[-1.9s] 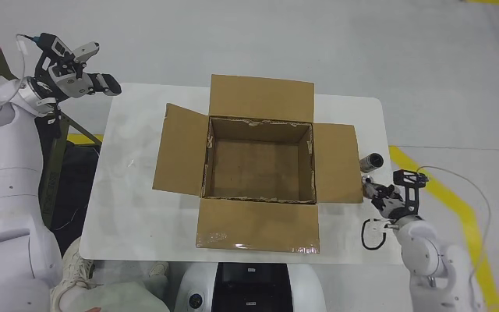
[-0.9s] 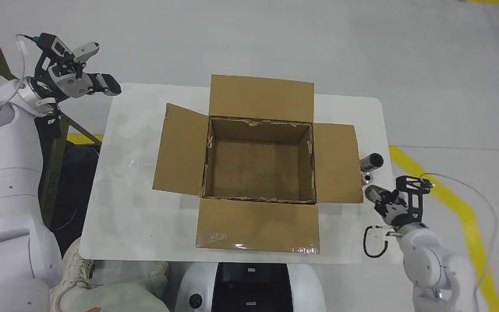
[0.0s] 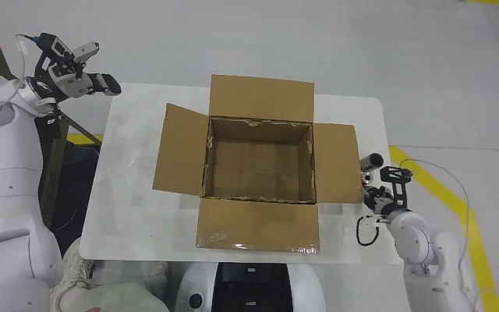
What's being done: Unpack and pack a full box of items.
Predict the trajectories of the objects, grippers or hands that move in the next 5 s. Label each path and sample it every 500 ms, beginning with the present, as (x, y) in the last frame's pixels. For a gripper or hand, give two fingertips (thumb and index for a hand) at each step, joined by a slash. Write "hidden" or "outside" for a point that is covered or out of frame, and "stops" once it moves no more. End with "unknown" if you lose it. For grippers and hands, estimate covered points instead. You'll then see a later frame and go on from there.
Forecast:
robot's right gripper: (360, 189)/(376, 191) (353, 185)/(388, 191) (377, 176)/(420, 186) (375, 171)/(429, 173) (374, 171)/(429, 172) (374, 171)/(429, 172) (374, 171)/(429, 172) (374, 173)/(430, 173) (372, 183)/(425, 184) (351, 193)/(399, 189) (347, 193)/(393, 189)

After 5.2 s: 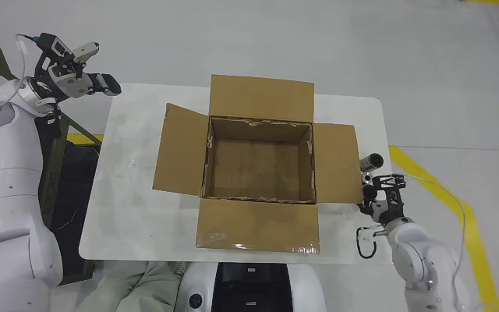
black metal sleeve: (367, 193) (367, 193) (367, 193) (368, 192) (374, 189) (387, 175) (370, 160) (333, 154) (305, 162) (283, 163) (265, 159)
robot's right gripper: (347, 193)/(392, 189) (345, 194)/(388, 190) (343, 195)/(384, 193) (353, 192)/(368, 191) (363, 189)/(379, 188) (379, 175)/(397, 174) (365, 156)/(385, 151) (321, 155)/(340, 146) (292, 168)/(309, 156) (275, 170)/(290, 158) (255, 166)/(269, 154)

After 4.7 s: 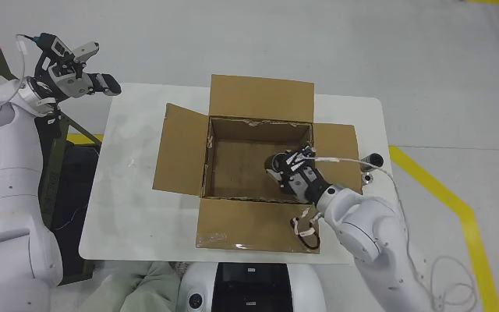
black metal sleeve: (277, 163) (257, 157) (251, 156) (245, 156) (245, 160) stops
robot's right gripper: (268, 169)/(283, 157) (249, 165)/(262, 153) (241, 163)/(254, 152) (238, 160)/(251, 150) (237, 165)/(248, 155) (230, 168)/(256, 146) (231, 168)/(261, 141) (273, 156)/(309, 132) (336, 149)/(379, 138) (372, 158)/(412, 158) (372, 166)/(410, 169)

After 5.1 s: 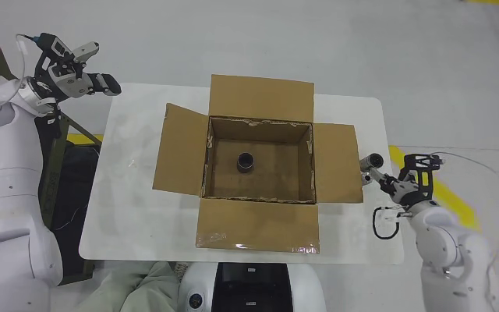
small silver metal fitting: (366, 179) (366, 179) (366, 179) (366, 179) (372, 179) (372, 169) (369, 156) (340, 153) (295, 157) (271, 158) (263, 156)
robot's right gripper: (368, 169)/(405, 171) (358, 177)/(393, 178) (352, 178)/(386, 179) (354, 175)/(376, 176) (367, 175)/(376, 175) (378, 171)/(389, 170) (381, 156)/(394, 154) (337, 150)/(349, 145) (281, 159)/(292, 152) (263, 158)/(273, 152) (258, 155)/(266, 149)

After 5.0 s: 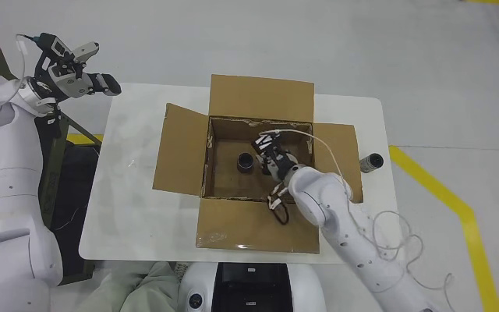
robot's right gripper: (258, 155)/(266, 149) (259, 156)/(267, 151) (256, 160)/(268, 152) (249, 165)/(280, 145) (251, 162)/(283, 140) (271, 161)/(306, 139) (307, 153)/(345, 137) (344, 146)/(384, 138) (368, 149)/(406, 150) (369, 154)/(404, 158) (361, 157)/(397, 162)

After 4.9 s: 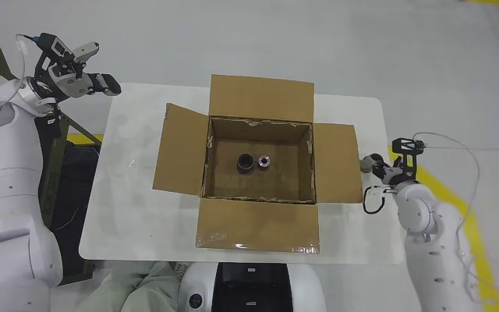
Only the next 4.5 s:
gray metal sleeve: (371, 162) (371, 162) (370, 161) (376, 157) (374, 152) (350, 150) (327, 149) (309, 149) (297, 152) (285, 155)
robot's right gripper: (363, 157)/(399, 162) (358, 157)/(389, 161) (362, 157)/(378, 159) (368, 152)/(385, 153) (379, 142)/(398, 143) (366, 132)/(388, 129) (317, 144)/(338, 135) (290, 154)/(309, 143) (276, 155)/(293, 144) (272, 155)/(288, 146)

